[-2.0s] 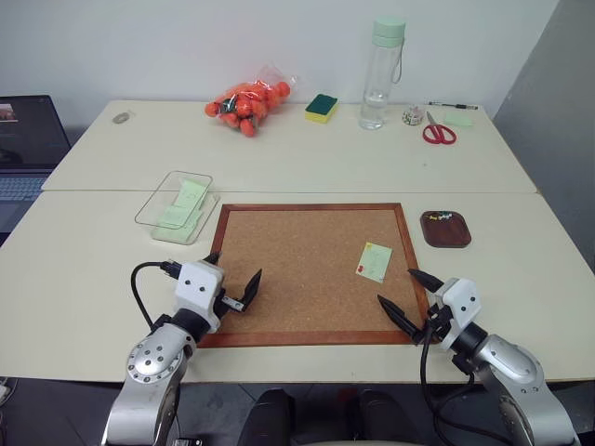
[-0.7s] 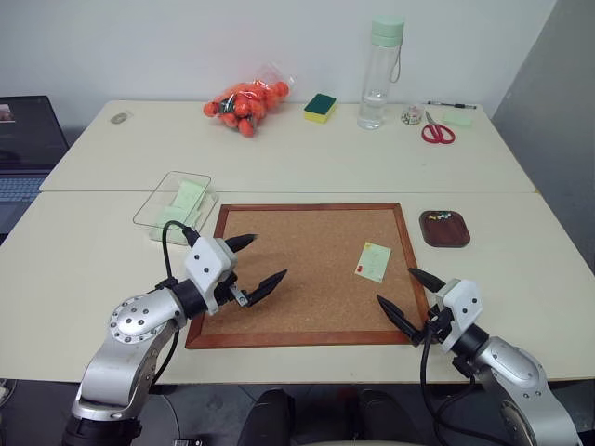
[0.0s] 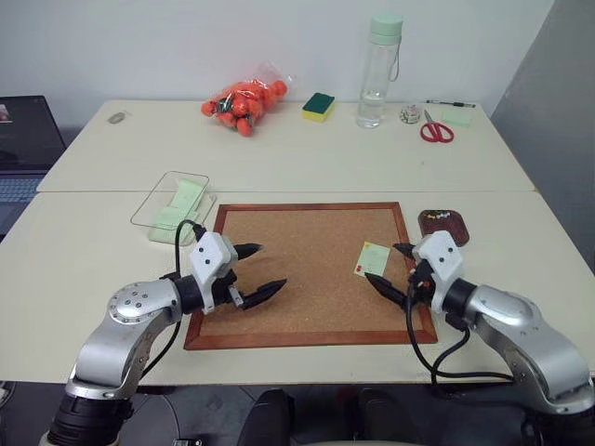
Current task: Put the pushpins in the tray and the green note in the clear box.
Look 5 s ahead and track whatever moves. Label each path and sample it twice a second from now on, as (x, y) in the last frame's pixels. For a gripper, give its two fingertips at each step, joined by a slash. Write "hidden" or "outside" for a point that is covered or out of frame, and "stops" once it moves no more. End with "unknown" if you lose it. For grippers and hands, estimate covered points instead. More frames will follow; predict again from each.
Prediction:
left gripper: (264, 246)/(287, 279) (271, 255)/(293, 289) (289, 256)/(300, 269) (294, 266)/(295, 268) stops
right gripper: (363, 272)/(391, 245) (351, 260)/(378, 239) (353, 256)/(382, 235) (353, 253)/(382, 233) (346, 250)/(376, 235) (343, 250)/(369, 237) (352, 244)/(366, 239) (358, 242)/(363, 240) (357, 235)/(361, 233) (400, 203)/(403, 202) (444, 215)/(448, 213)

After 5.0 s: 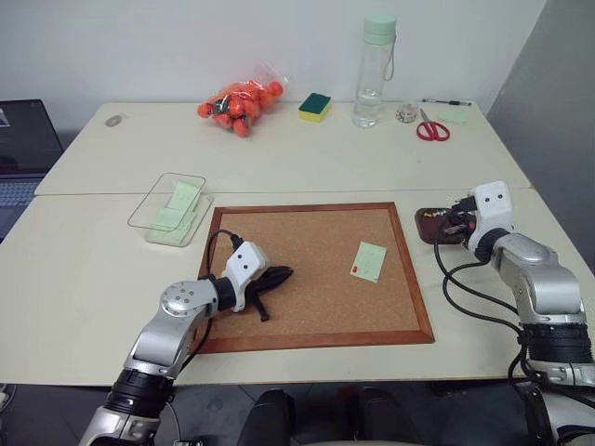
right gripper: (444, 215)/(448, 213) (434, 214)/(457, 205) (396, 264)/(420, 245) (370, 278)/(393, 258) (364, 283)/(379, 268) (367, 278)/(374, 271) (369, 272)/(374, 267) (371, 265)/(373, 263) (371, 269)/(373, 266) (369, 275)/(372, 270) (369, 275)/(370, 272)

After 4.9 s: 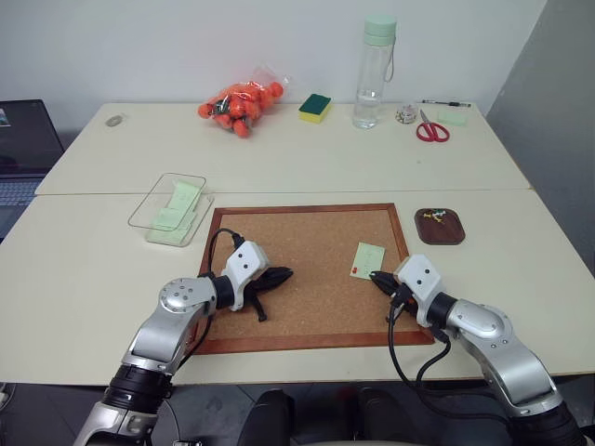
white pushpin: (372, 276) (370, 273) (371, 266) hidden hidden hidden hidden (444, 218) stops
right gripper: (369, 276)/(371, 272) (367, 273)/(369, 270) (369, 265)/(370, 262) (409, 226)/(412, 224) (438, 226)/(441, 224) (429, 227)/(450, 218) (425, 228)/(453, 216) (373, 259)/(402, 238) (350, 272)/(372, 252) (341, 275)/(354, 262) (347, 271)/(352, 265)

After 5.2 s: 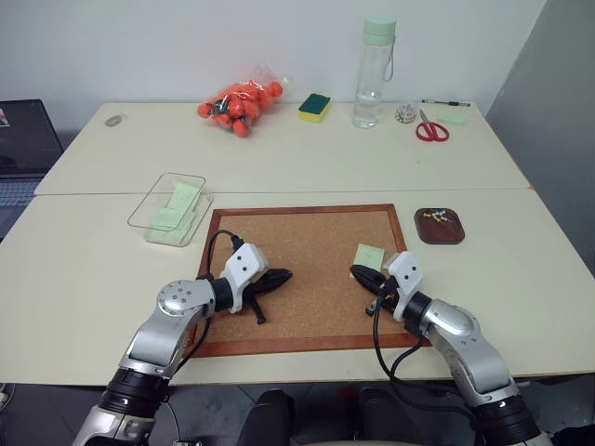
red pushpin: (352, 270) (355, 259) (354, 250) (352, 249) (347, 247) (340, 245) (335, 242) (332, 239) (332, 237) (334, 236) (337, 230)
green note: (367, 263) (369, 253) (369, 243) (367, 243) (362, 237) (354, 233) (349, 233) (346, 233) stops
left gripper: (291, 271)/(293, 273) (291, 271)/(293, 273) (290, 265)/(295, 272) (287, 248)/(304, 264) (314, 227)/(330, 231) (341, 220)/(351, 213) (345, 223)/(353, 216) (343, 225)/(347, 222) stops
right gripper: (350, 269)/(351, 267) (352, 258)/(354, 255) (351, 249)/(353, 246) (350, 249)/(351, 246) (345, 246)/(346, 243) (337, 245)/(339, 241) (332, 242)/(334, 238) (329, 239)/(331, 234) (330, 237)/(331, 233) (331, 236)/(333, 233) (336, 230)/(337, 228)

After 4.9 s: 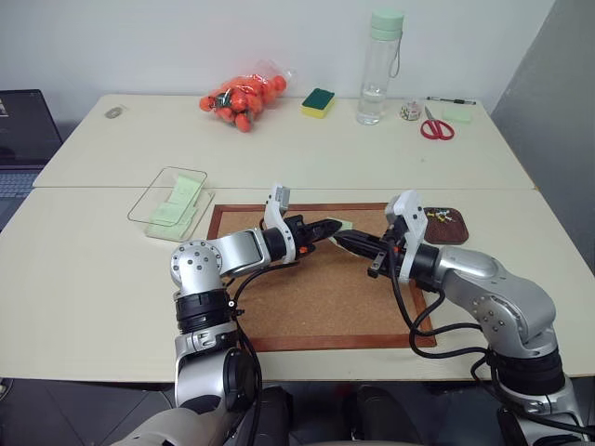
red pushpin: (335, 236) hidden hidden hidden hidden hidden hidden (448, 219) stops
green note: (343, 235) (341, 238) (337, 242) (333, 244) (292, 223) (251, 202) (176, 192) (156, 173) (151, 199) (152, 206) (150, 212)
left gripper: (339, 225)/(342, 223) (338, 226)/(340, 224) (335, 227)/(338, 225) (334, 228)/(336, 226) (291, 207)/(293, 205) (248, 187)/(251, 184) (182, 187)/(186, 185) (156, 160)/(160, 158) (157, 192)/(161, 190) (135, 178)/(168, 188) (124, 193)/(164, 208)
right gripper: (333, 236)/(335, 233) (370, 228)/(372, 225) (413, 224)/(415, 222) (444, 225)/(450, 221) (395, 230)/(408, 215) (345, 235)/(366, 208) (270, 223)/(288, 190) (255, 229)/(273, 195) (249, 231)/(268, 195) stops

